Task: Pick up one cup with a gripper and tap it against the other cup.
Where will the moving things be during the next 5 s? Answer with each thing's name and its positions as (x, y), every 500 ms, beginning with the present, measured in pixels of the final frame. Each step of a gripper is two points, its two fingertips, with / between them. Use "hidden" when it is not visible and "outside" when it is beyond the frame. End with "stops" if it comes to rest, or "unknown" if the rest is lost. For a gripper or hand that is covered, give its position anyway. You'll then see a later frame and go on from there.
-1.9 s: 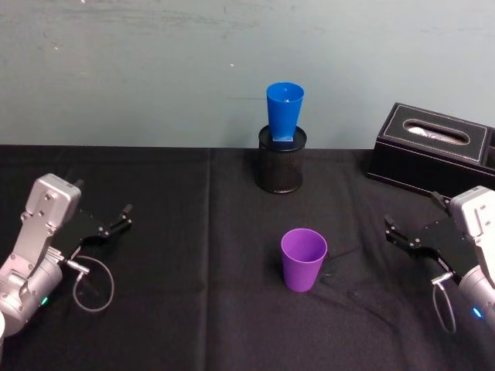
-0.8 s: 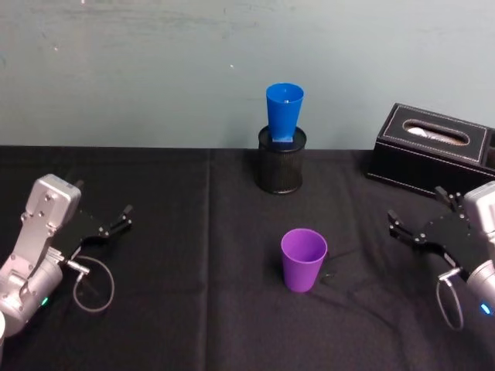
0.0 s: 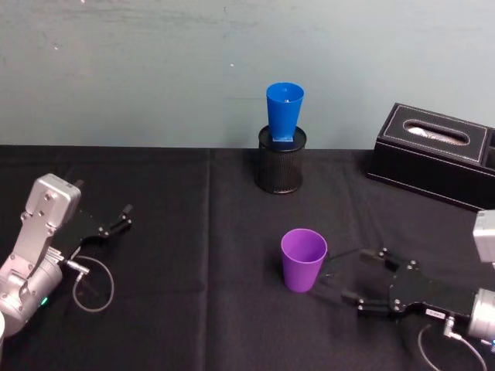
purple plastic cup: (302, 259) (302, 259) (302, 259) (302, 258) (302, 258) (302, 235) (301, 198) (301, 161) (297, 161) (295, 165) (294, 168)
robot's right gripper: (343, 298)/(361, 258) (312, 290)/(329, 252) (295, 274)/(313, 237) (287, 268)/(305, 232) (287, 265)/(303, 234) (290, 258)/(303, 231) (289, 203)/(306, 178) (284, 160)/(303, 139) (279, 162)/(298, 139) (276, 170)/(294, 146) (277, 169)/(295, 145)

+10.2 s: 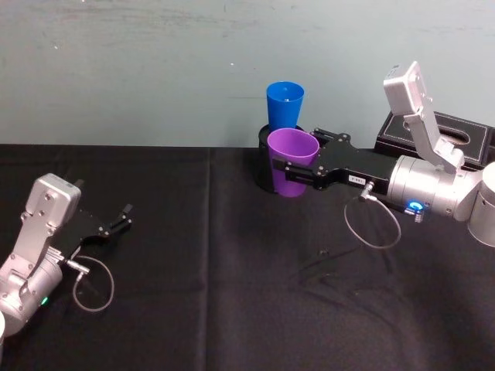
purple plastic cup: (292, 162) (294, 147) (295, 134) (295, 122) (295, 110) (294, 102) (293, 97) stops
robot's right gripper: (275, 163)/(293, 139) (277, 152)/(296, 129) (276, 125)/(297, 105) (275, 111)/(296, 93) (276, 105)/(298, 88) (276, 99)/(300, 82) (275, 93)/(299, 78) stops

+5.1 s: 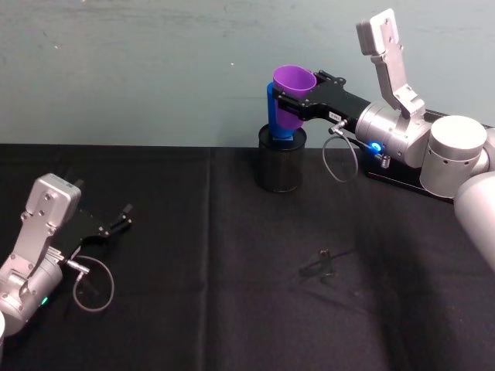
purple plastic cup: (292, 97) (292, 97) (292, 97) (292, 97) (292, 97) (292, 97) (292, 97) (292, 97) (291, 97) (292, 101) (295, 122)
robot's right gripper: (275, 93)/(299, 77) (275, 93)/(299, 77) (275, 93)/(299, 77) (275, 93)/(299, 77) (275, 93)/(299, 77) (275, 93)/(299, 77) (275, 93)/(299, 77) (275, 93)/(299, 77) (275, 93)/(299, 77) (273, 96)/(297, 79) (276, 120)/(298, 100)

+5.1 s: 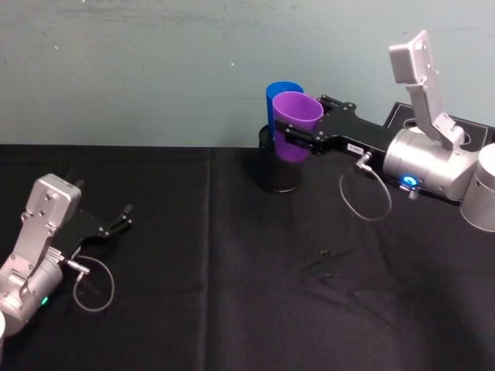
purple plastic cup: (296, 126) (302, 168) (304, 213) (302, 234) (299, 246) stops
robot's right gripper: (278, 125)/(300, 104) (285, 173)/(304, 147) (288, 218)/(304, 191) (287, 239)/(303, 213) (285, 251)/(300, 225) (284, 254)/(299, 228) (282, 258)/(302, 223) (281, 250)/(303, 213) (306, 180)/(342, 154) (341, 178)/(384, 163) (337, 187)/(379, 172)

